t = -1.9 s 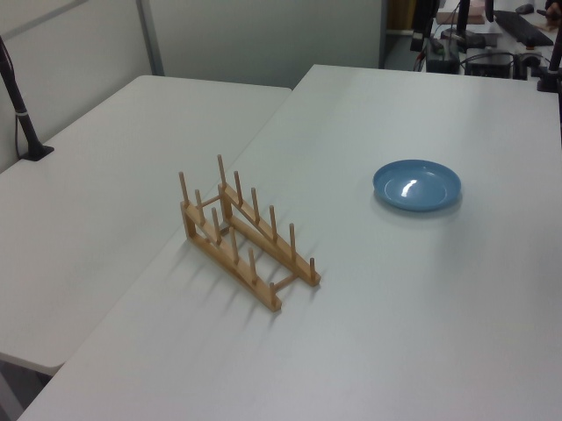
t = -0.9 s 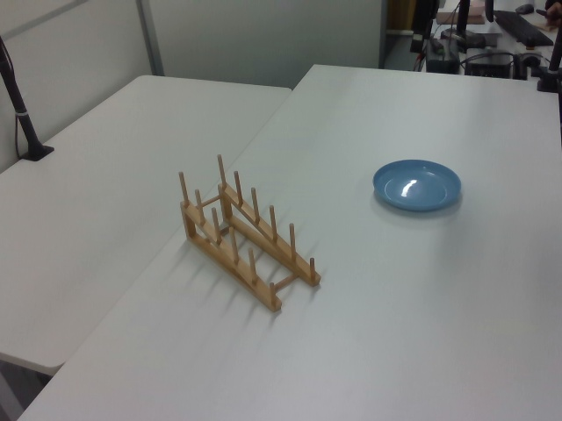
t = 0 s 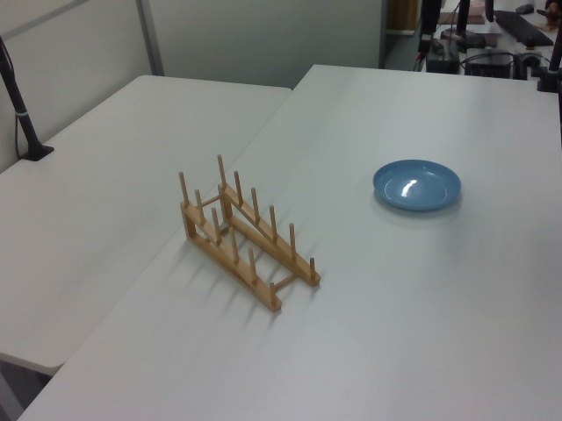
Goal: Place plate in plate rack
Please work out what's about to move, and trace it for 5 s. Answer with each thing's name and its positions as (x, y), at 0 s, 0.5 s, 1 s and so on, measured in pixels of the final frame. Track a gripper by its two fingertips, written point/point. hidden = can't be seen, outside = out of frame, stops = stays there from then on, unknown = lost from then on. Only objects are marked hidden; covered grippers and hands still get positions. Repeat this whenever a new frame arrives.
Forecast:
blue plate: (417, 185) (417, 185) (417, 185) (417, 185) (417, 185) (417, 185) (399, 185) (383, 184) (375, 176) (357, 152) (322, 119)
gripper: (424, 38)/(422, 52) (434, 59)/(433, 75) (427, 93)/(423, 111) (422, 122)/(412, 140) (414, 139)/(403, 157) (407, 154)/(395, 171) (404, 164)/(398, 174) (399, 164)/(398, 166) (392, 154)/(391, 155) (374, 125)/(374, 126) (352, 94)/(351, 94)

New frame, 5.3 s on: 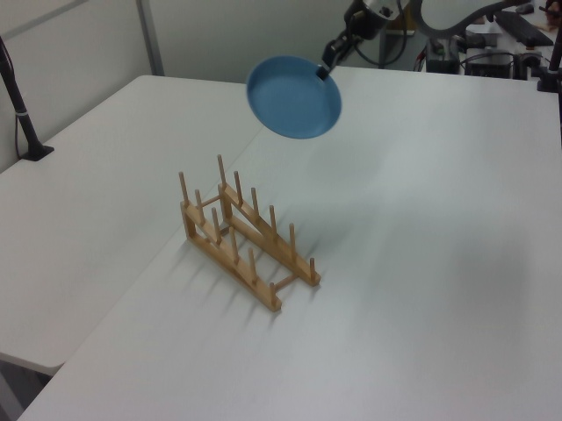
blue plate: (294, 97) (272, 112) (254, 135) (236, 114) (228, 120) (221, 130) (215, 128) (213, 133) (211, 138) (210, 144) (211, 154)
gripper: (323, 77)/(322, 77) (288, 71)/(287, 71) (279, 104)/(278, 106) (264, 84)/(263, 85) (250, 83)/(249, 84) (247, 94)/(246, 96) (242, 93)/(241, 94) (240, 93)/(239, 95) (238, 99)/(237, 101) (237, 105)/(236, 107) (237, 114)/(236, 116)

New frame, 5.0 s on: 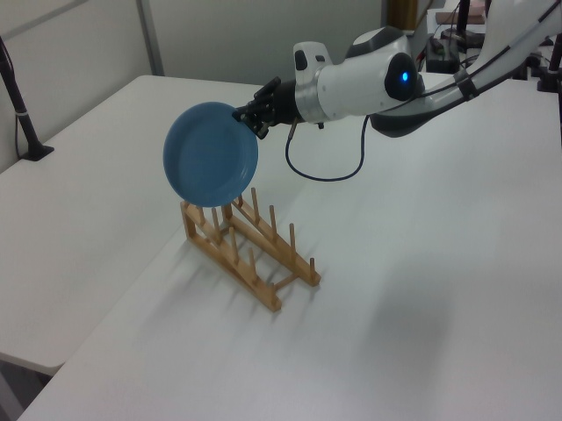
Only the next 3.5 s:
blue plate: (211, 154) (217, 169) (224, 183) stops
gripper: (237, 114)/(236, 116) (238, 123)/(236, 127) (244, 117)/(234, 138) (250, 105)/(233, 139) (256, 80)/(231, 102) (307, 86)/(273, 95) (412, 57)/(382, 71) (433, 37)/(416, 52)

